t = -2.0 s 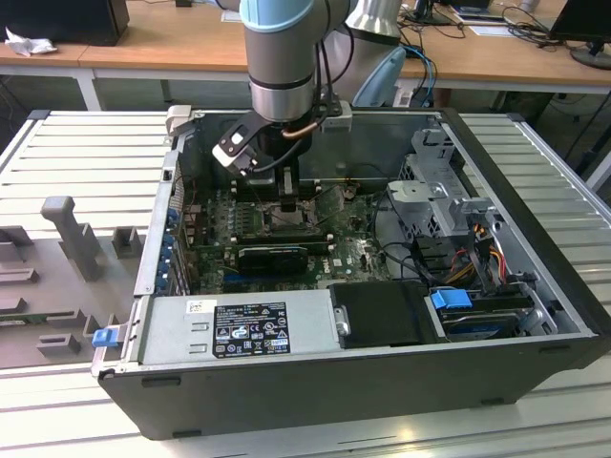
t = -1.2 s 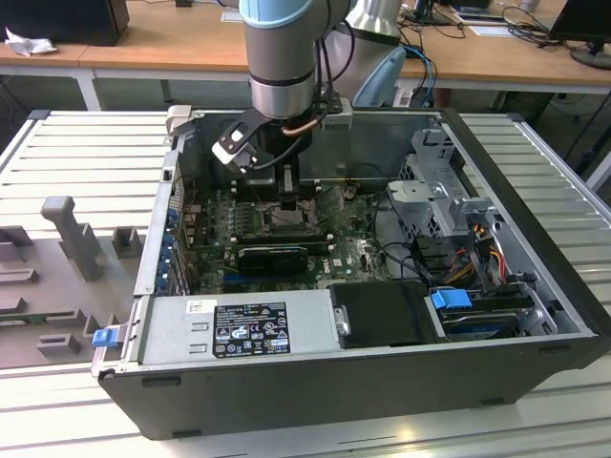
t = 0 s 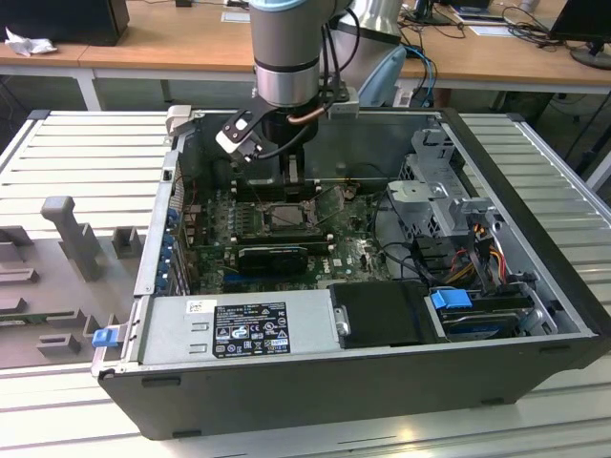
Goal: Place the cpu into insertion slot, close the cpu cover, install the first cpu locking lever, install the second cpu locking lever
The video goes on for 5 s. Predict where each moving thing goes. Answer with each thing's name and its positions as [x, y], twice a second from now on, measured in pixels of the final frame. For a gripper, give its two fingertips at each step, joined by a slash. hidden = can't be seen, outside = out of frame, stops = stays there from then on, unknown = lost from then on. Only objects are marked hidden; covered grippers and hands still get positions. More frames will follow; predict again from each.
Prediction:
gripper: [293, 202]/[293, 202] [293, 200]/[293, 200] [293, 199]/[293, 199] [293, 199]/[293, 199] [293, 198]/[293, 198] [294, 194]/[294, 194] [300, 194]/[300, 194] [301, 194]/[301, 194] [301, 194]/[301, 193] [302, 188]/[302, 188] [302, 188]/[302, 188]

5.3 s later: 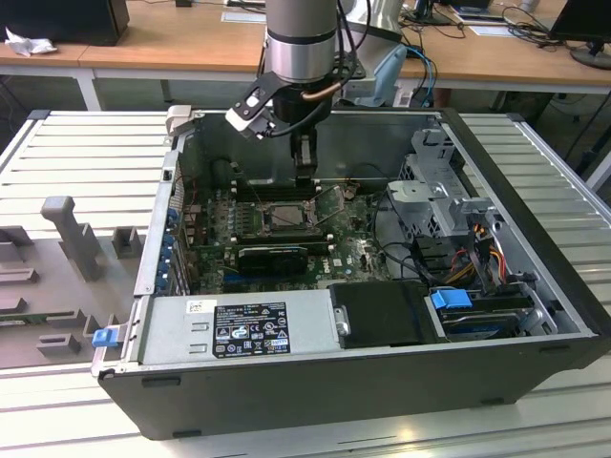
gripper: [303, 188]/[303, 188] [305, 183]/[305, 183] [320, 184]/[320, 183] [339, 183]/[339, 183] [354, 184]/[354, 184] [354, 189]/[354, 189] [355, 194]/[355, 194] [354, 199]/[354, 199] [350, 200]/[350, 199] [347, 199]/[347, 199] [340, 199]/[340, 199]

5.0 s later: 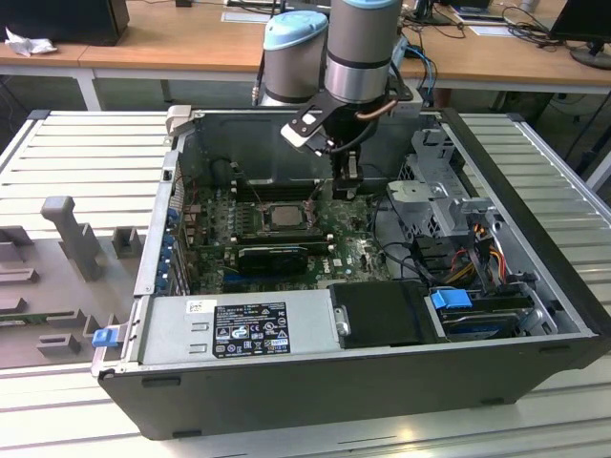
metal CPU socket cover: [318, 202] [316, 202] [314, 202] [313, 201] [312, 201] [311, 201] [310, 201] [309, 201] [308, 201] [295, 210] [287, 216]
gripper: [340, 199]/[340, 199] [335, 199]/[335, 199] [332, 199]/[332, 199] [329, 199]/[329, 199] [328, 199]/[328, 199] [326, 199]/[326, 199] [324, 199]/[324, 199] [322, 199]/[322, 199] stops

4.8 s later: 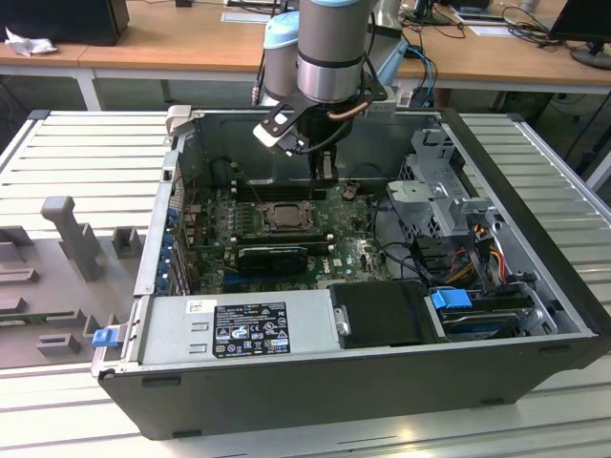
gripper: [318, 199]/[318, 199] [317, 199]/[317, 199] [315, 199]/[315, 199] [313, 199]/[313, 199] [311, 200]/[311, 199] [305, 201]/[305, 201] [302, 205]/[302, 205] [295, 208]/[295, 208] [290, 208]/[290, 208] stops

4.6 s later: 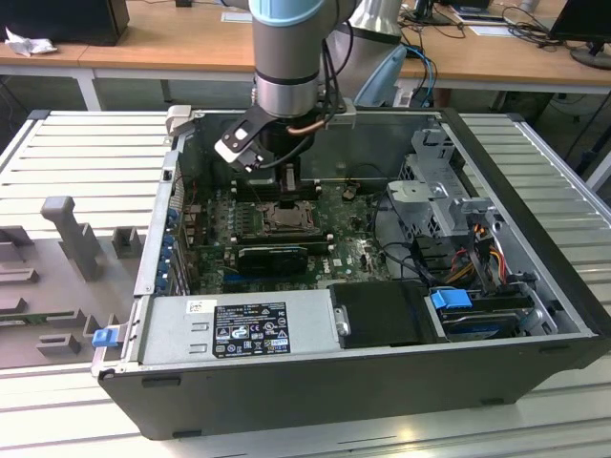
gripper: [286, 209]/[286, 208] [286, 207]/[286, 206] [286, 204]/[286, 203] [286, 202]/[286, 202] [286, 200]/[286, 199] [287, 197]/[287, 197] [287, 195]/[287, 195] [287, 193]/[287, 193] [287, 191]/[287, 191] [287, 187]/[287, 186] [287, 182]/[287, 181]

